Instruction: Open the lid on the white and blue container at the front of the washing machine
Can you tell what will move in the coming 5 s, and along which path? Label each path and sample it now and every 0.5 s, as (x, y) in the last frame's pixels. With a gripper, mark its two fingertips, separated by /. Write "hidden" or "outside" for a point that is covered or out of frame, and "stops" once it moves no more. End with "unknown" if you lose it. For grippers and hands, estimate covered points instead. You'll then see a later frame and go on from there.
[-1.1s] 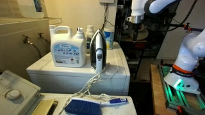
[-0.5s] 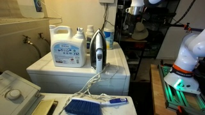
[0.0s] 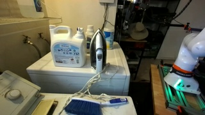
gripper: (129, 24)/(126, 26) (127, 24)/(124, 24) (119, 24)/(118, 22) (113, 26)/(111, 23) (111, 27)/(109, 23) (110, 27)/(108, 23) (109, 28)/(108, 24) (109, 28)/(108, 24) (109, 27)/(108, 23) (108, 26)/(108, 21) (109, 22)/(109, 16)

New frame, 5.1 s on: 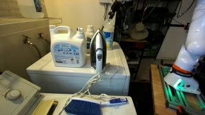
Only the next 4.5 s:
white plastic flip lid: (109, 24) (107, 25) (106, 25) (106, 29) (106, 33) (106, 33) (106, 31) stops
gripper: (109, 21)/(109, 16) (107, 20)/(109, 14) (106, 24)/(109, 18) (106, 29)/(109, 24) (107, 32)/(110, 29) (107, 33)/(110, 30) (107, 29)/(110, 26) (111, 19)/(112, 17) (119, 12)/(117, 11) (128, 12)/(124, 10)

